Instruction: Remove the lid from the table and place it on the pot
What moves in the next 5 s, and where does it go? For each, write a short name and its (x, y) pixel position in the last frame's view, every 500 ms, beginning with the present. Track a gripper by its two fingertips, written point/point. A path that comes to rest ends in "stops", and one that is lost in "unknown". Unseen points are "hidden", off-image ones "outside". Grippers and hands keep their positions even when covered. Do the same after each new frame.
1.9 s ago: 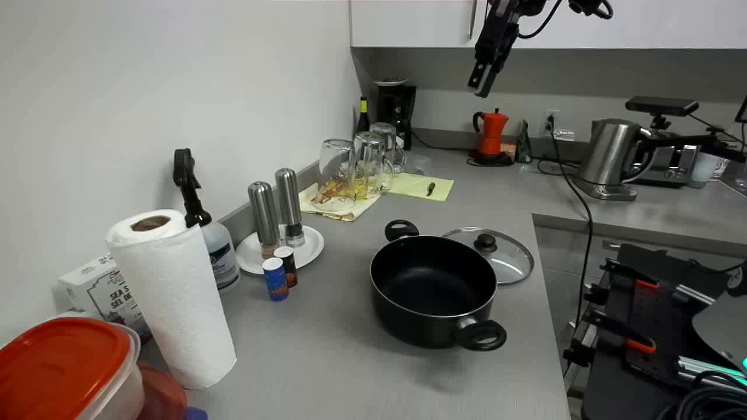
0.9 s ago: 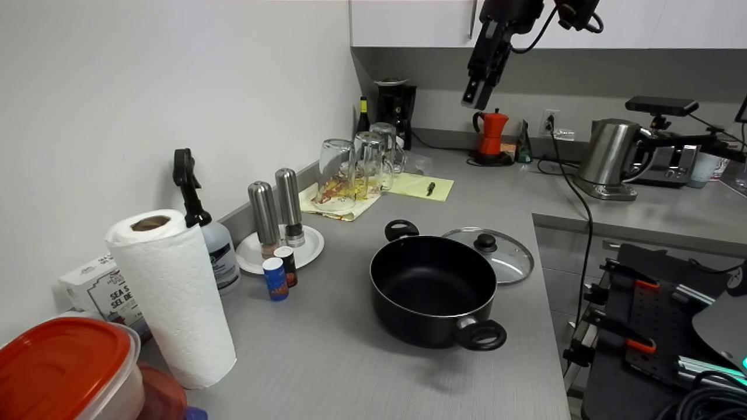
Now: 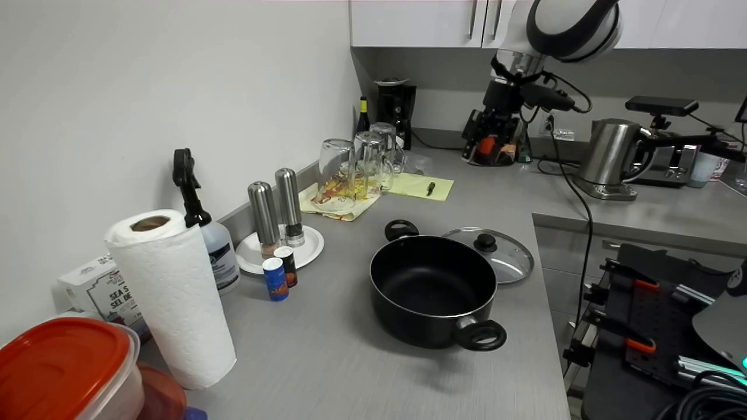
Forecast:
glass lid with black knob: (486, 254) (486, 254) (486, 254) (486, 254) (486, 254) (486, 254) (486, 254) (486, 254) (485, 240) (483, 217) (472, 188)
gripper: (490, 160)/(467, 161) (503, 190)/(475, 192) (498, 215)/(469, 219) (493, 224)/(464, 227) (496, 228)/(466, 232) (500, 234)/(470, 237) (502, 238)/(472, 241) (494, 242)/(478, 244) (494, 239)/(477, 241) (493, 206)/(477, 207) (484, 175)/(469, 176)

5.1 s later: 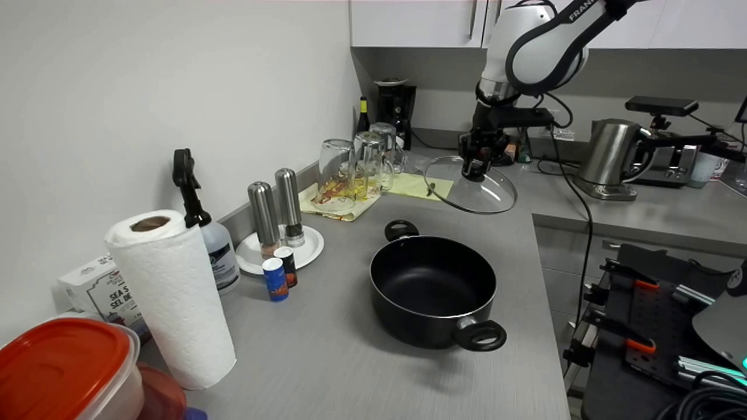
glass lid with black knob: (470, 184) (455, 179) (449, 189) (448, 209) (447, 231) (443, 247) (438, 257) (432, 264) (430, 267) stops
gripper: (482, 172)/(467, 173) (467, 162)/(452, 165) (459, 171)/(447, 176) (455, 187)/(447, 195) (453, 208)/(447, 218) (448, 224)/(442, 235) (441, 233)/(437, 245) (434, 237)/(430, 251) (432, 241)/(428, 255) stops

